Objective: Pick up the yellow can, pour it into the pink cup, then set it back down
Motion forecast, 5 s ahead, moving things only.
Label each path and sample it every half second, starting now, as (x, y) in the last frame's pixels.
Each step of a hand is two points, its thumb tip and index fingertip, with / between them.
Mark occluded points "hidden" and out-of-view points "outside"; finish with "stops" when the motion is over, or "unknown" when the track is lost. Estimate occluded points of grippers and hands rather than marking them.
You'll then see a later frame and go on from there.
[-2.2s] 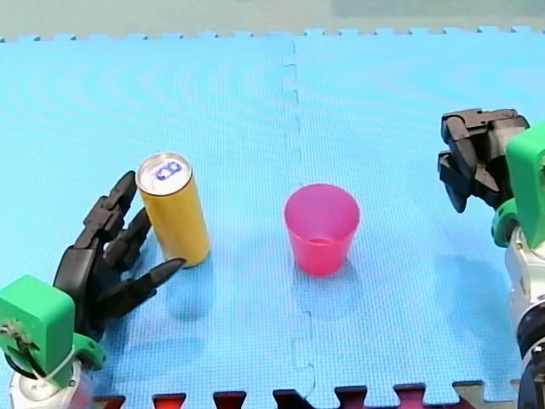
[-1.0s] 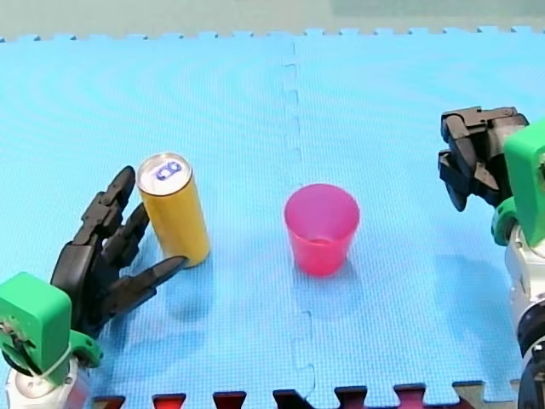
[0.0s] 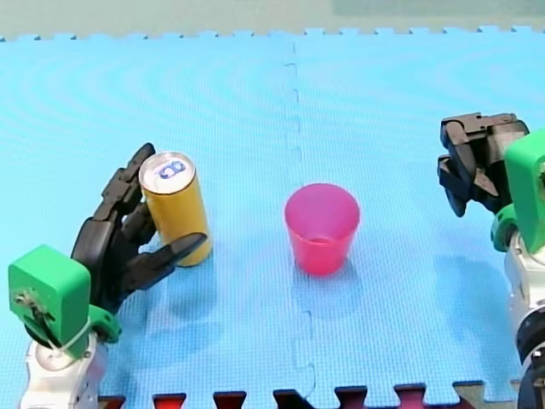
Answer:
yellow can: (176, 210) (194, 210) stops
left hand: (205, 236)/(151, 144) (213, 230)/(165, 141) (213, 230)/(165, 141) (211, 245)/(169, 152) (208, 257)/(173, 163) (203, 262)/(172, 169) (204, 252)/(173, 160) (215, 232)/(183, 142) (219, 231)/(191, 143) (221, 234)/(193, 146) (220, 240)/(189, 152)
right hand: (461, 216)/(471, 182) (461, 218)/(472, 185) (463, 219)/(473, 187) (463, 218)/(473, 186) (464, 218)/(474, 185) (466, 219)/(476, 186) (467, 220)/(477, 188) (466, 222)/(477, 190) (465, 225)/(476, 193) stops

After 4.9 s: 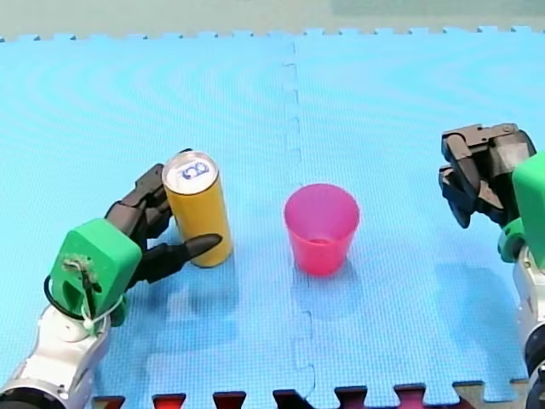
yellow can: (198, 210) (198, 210) (198, 210) (199, 209) (199, 209) (199, 209) (199, 209) (199, 209) (199, 209) (197, 206) (192, 201)
left hand: (221, 238)/(191, 150) (215, 245)/(180, 157) (213, 228)/(175, 143) (215, 223)/(178, 141) (217, 223)/(187, 144) (219, 224)/(197, 147) (214, 217)/(193, 140) (219, 220)/(196, 144) (223, 224)/(200, 147) (223, 220)/(198, 152) (217, 208)/(187, 157)

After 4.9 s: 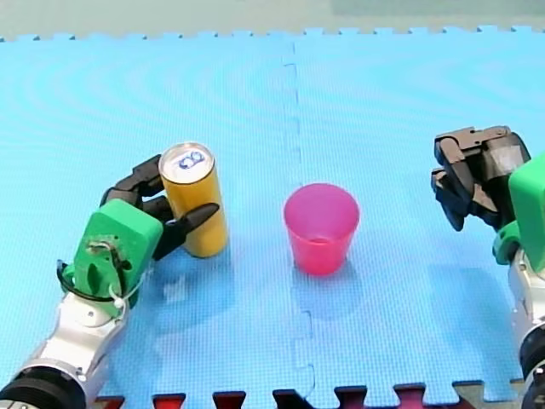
yellow can: (194, 200) (186, 202) (184, 200) (196, 161) (211, 158) (216, 157) (218, 143) (222, 138) (235, 128) (245, 122) (247, 126)
left hand: (218, 206)/(189, 157) (212, 214)/(181, 159) (208, 211)/(176, 156) (223, 175)/(190, 122) (234, 170)/(213, 118) (237, 170)/(222, 113) (241, 160)/(228, 97) (246, 157)/(233, 91) (256, 152)/(246, 80) (266, 149)/(258, 72) (267, 157)/(263, 79)
right hand: (458, 230)/(470, 199) (458, 231)/(470, 199) (455, 231)/(466, 199) (454, 232)/(464, 200) (449, 233)/(460, 201) (445, 234)/(456, 204) (441, 235)/(452, 204) (440, 234)/(452, 203) (439, 232)/(450, 202) stops

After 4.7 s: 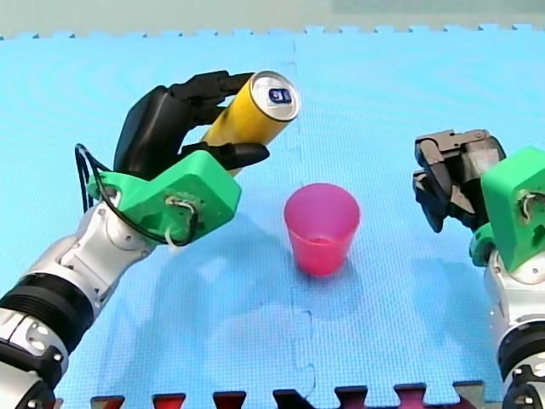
yellow can: (247, 124) (247, 127) (246, 129) (242, 131) (243, 123) (250, 115) (255, 118) (252, 126) (246, 131) (240, 127) (227, 119)
left hand: (268, 153)/(261, 75) (267, 160)/(264, 82) (265, 167)/(267, 88) (261, 171)/(269, 91) (261, 163)/(270, 82) (267, 154)/(277, 70) (269, 158)/(284, 75) (265, 166)/(284, 85) (259, 172)/(281, 93) (255, 167)/(274, 88) (249, 157)/(253, 75)

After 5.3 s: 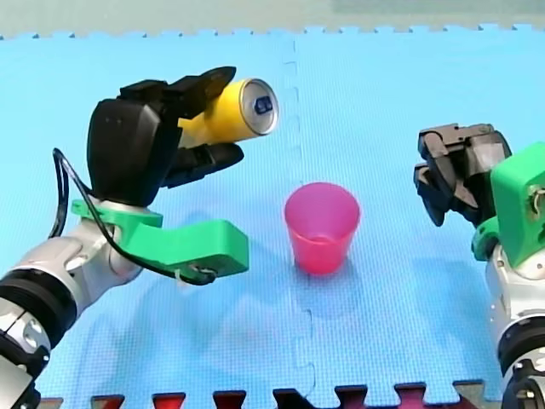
yellow can: (217, 118) (210, 126) (184, 141) (180, 161) (162, 165) (165, 170) (164, 175) (145, 184) (149, 191) (165, 197) (171, 197)
left hand: (243, 153)/(235, 69) (236, 157)/(224, 73) (216, 164)/(181, 89) (208, 178)/(175, 109) (183, 172)/(143, 120) (183, 175)/(145, 128) (185, 182)/(146, 131) (169, 192)/(128, 139) (173, 197)/(133, 147) (180, 198)/(137, 163) (185, 198)/(145, 162)
right hand: (439, 225)/(453, 193) (441, 224)/(455, 192) (445, 224)/(456, 193) (447, 225)/(458, 193) (448, 225)/(458, 193) (451, 225)/(460, 192) (453, 224)/(462, 192) (459, 223)/(469, 190) (467, 220)/(478, 187) (473, 219)/(483, 186) (477, 216)/(487, 184)

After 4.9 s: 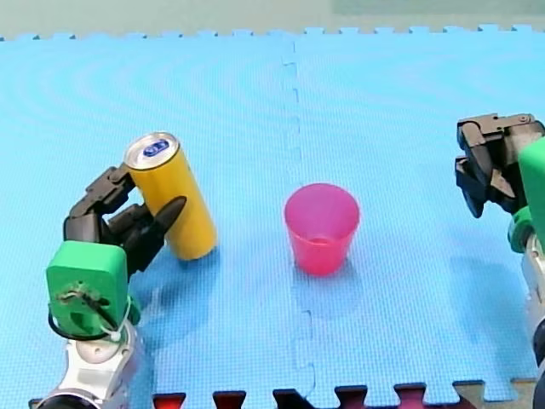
yellow can: (171, 197) (171, 200) (175, 204) (177, 206) (179, 207) (188, 209) (172, 204) (168, 205) stops
left hand: (185, 198)/(144, 162) (189, 204)/(148, 161) (193, 207)/(152, 166) (193, 207)/(152, 169) (201, 212)/(162, 164) (215, 228)/(173, 162) (213, 226)/(138, 137) (204, 214)/(119, 131) (196, 206)/(107, 130) (177, 208)/(88, 132) (164, 229)/(73, 149)
right hand: (477, 216)/(487, 184) (478, 216)/(488, 183) (482, 216)/(492, 183) (486, 216)/(497, 183) (488, 216)/(497, 183) (486, 216)/(496, 184) (487, 218)/(496, 185) (488, 217)/(496, 184) (489, 216)/(497, 183) (487, 219)/(494, 186) (480, 221)/(487, 189)

